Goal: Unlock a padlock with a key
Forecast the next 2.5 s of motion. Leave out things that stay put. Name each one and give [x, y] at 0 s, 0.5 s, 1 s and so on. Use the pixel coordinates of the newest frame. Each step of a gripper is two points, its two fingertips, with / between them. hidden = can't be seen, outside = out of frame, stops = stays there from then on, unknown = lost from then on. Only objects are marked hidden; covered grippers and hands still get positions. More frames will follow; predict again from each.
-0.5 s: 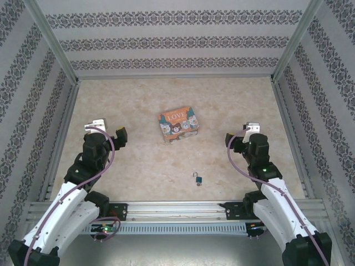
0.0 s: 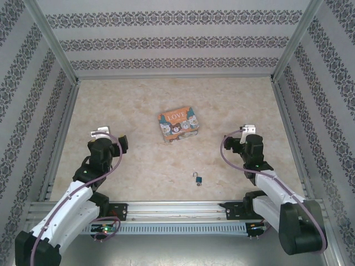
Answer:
robot's left gripper: [101, 139]/[122, 135] [100, 135]/[121, 133] [97, 134]/[119, 131] [96, 134]/[117, 131] [98, 130]/[117, 127] [101, 122]/[120, 120]
robot's right gripper: [229, 135]/[249, 135] [226, 127]/[245, 125] [225, 127]/[244, 125] [230, 118]/[249, 117] stops

